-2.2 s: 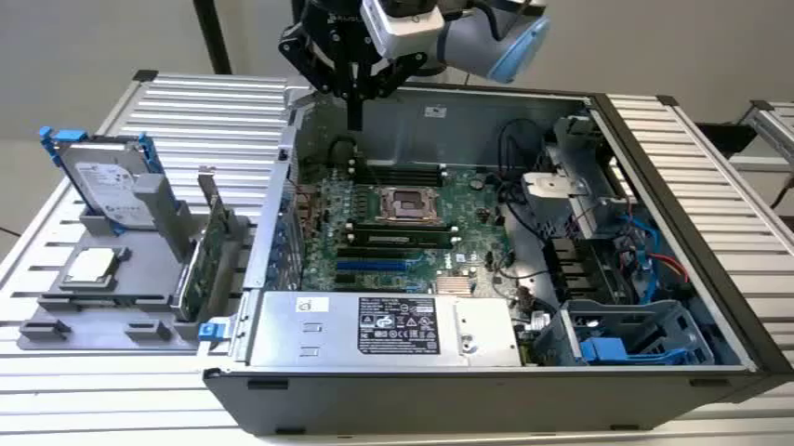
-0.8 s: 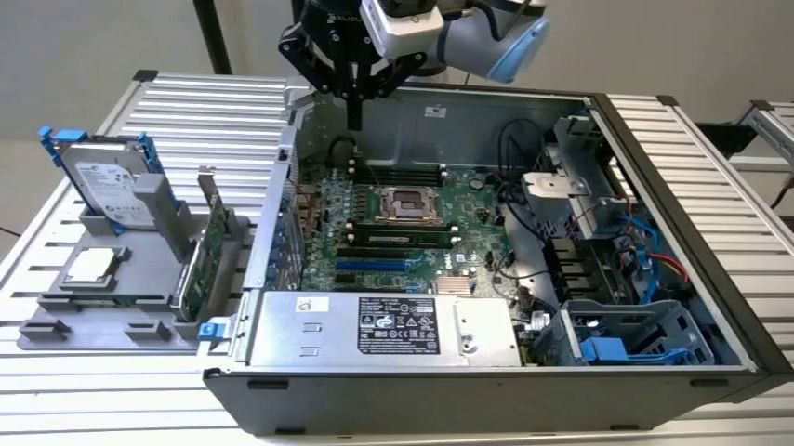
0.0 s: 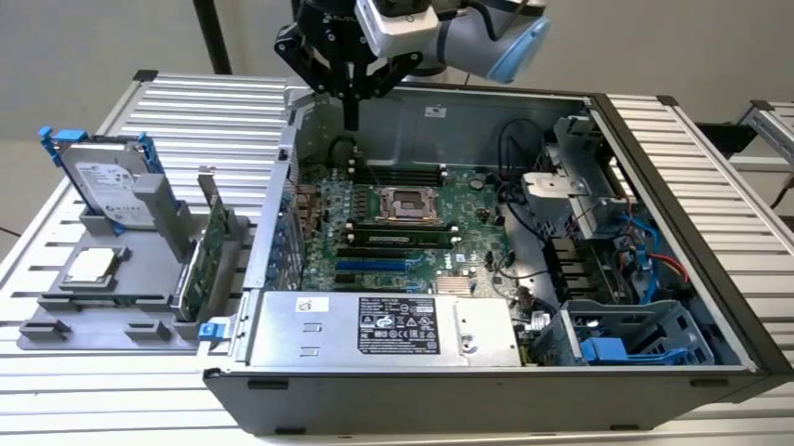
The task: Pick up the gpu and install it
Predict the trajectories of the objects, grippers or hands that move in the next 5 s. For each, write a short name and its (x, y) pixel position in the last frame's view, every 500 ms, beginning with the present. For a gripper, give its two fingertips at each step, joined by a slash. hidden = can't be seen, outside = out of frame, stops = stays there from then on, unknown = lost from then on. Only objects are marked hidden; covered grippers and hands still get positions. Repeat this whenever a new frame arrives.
gripper: (353, 127)/(353, 127) (349, 127)/(349, 127) (345, 127)/(345, 127) (341, 126)/(341, 126) (336, 126)/(336, 126) (332, 126)/(332, 126) (328, 126)/(328, 126) (324, 126)/(324, 126) (320, 126)/(320, 126) (315, 126)/(315, 126) (310, 126)/(310, 126)

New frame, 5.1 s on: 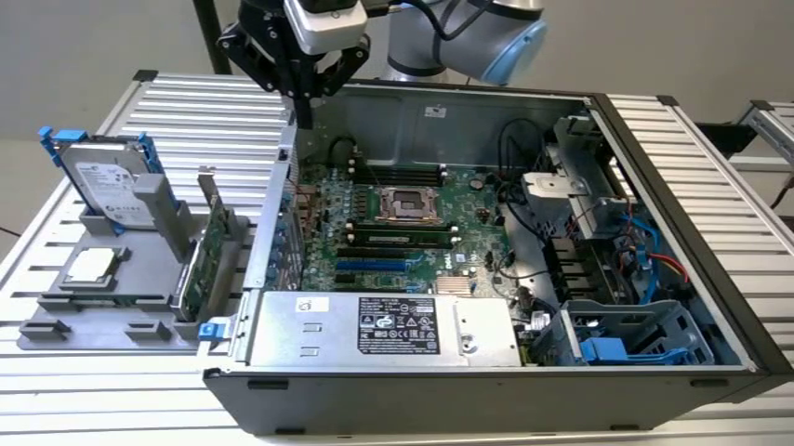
gripper: (309, 126)/(309, 126) (305, 125)/(305, 125) (300, 125)/(300, 125) (294, 125)/(294, 125) (289, 125)/(289, 125) (284, 125)/(284, 125) (278, 125)/(278, 125) (273, 125)/(273, 125) (268, 125)/(268, 125) (263, 124)/(263, 124) (258, 124)/(258, 124)

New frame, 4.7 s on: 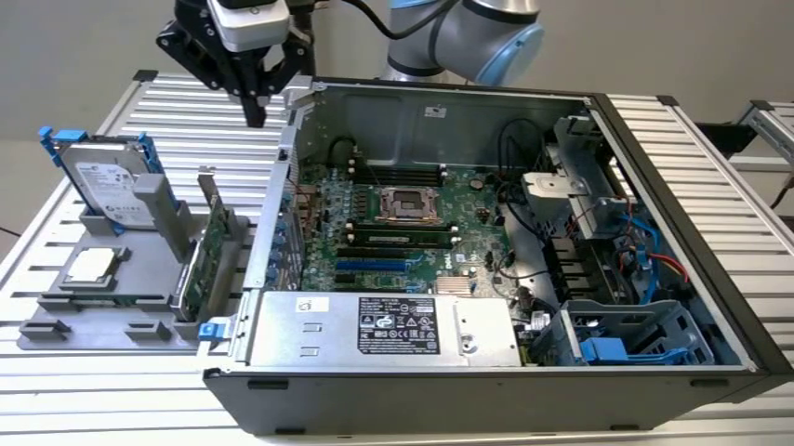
gripper: (261, 124)/(261, 124) (256, 124)/(256, 124) (251, 124)/(251, 124) (246, 124)/(246, 124) (241, 124)/(241, 124) (236, 124)/(236, 124) (230, 124)/(230, 124) (222, 123)/(222, 123) (213, 123)/(213, 123) (204, 123)/(204, 123) (195, 123)/(195, 123)

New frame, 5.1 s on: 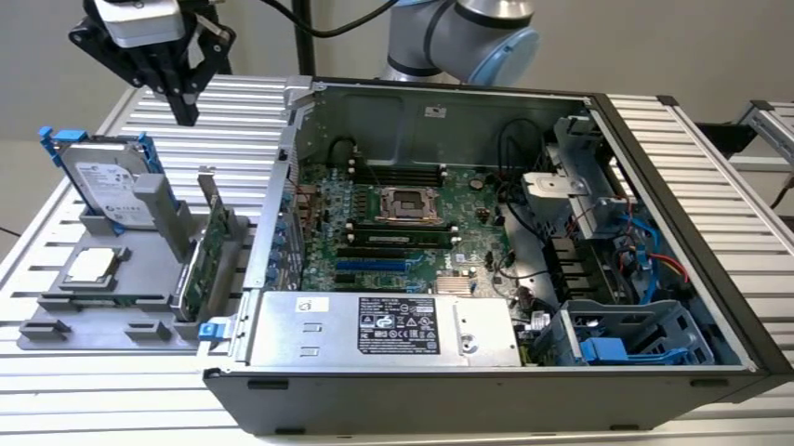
gripper: (193, 123)/(193, 123) (185, 122)/(185, 122) (183, 122)/(183, 122) (183, 122)/(183, 122) (182, 124)/(182, 124) (181, 126)/(181, 126) (180, 129)/(180, 129) (179, 131)/(179, 131) (177, 134)/(177, 134) (176, 138)/(176, 138) (174, 141)/(174, 141)

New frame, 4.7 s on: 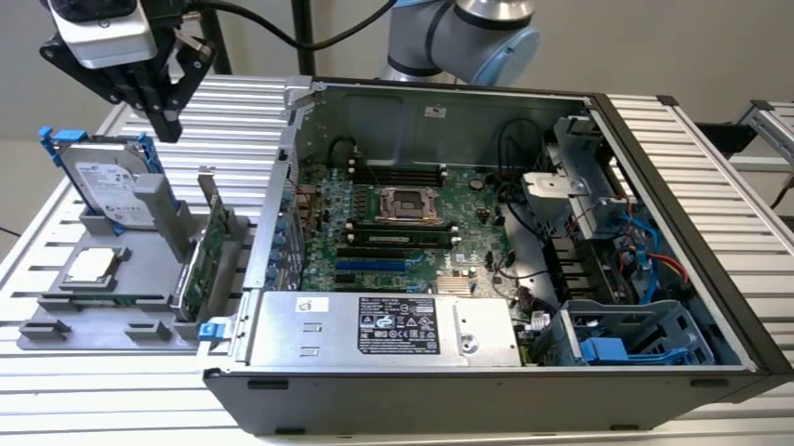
gripper: (175, 139)/(175, 139) (174, 142)/(174, 142) (172, 144)/(172, 144) (171, 147)/(171, 147) (169, 149)/(169, 149) (166, 154)/(166, 154) (164, 158)/(164, 158) (161, 162)/(161, 162) (158, 167)/(158, 167) (154, 172)/(154, 172) (150, 177)/(150, 177)

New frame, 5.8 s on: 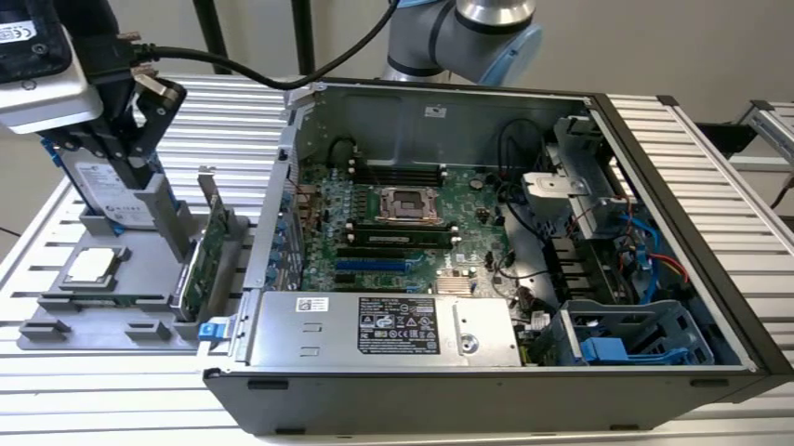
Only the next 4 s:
gripper: (144, 184)/(144, 184) (141, 185)/(141, 185) (140, 187)/(140, 187) (140, 187)/(140, 187) (140, 187)/(140, 187) (145, 187)/(133, 186) (185, 179)/(81, 174) stops

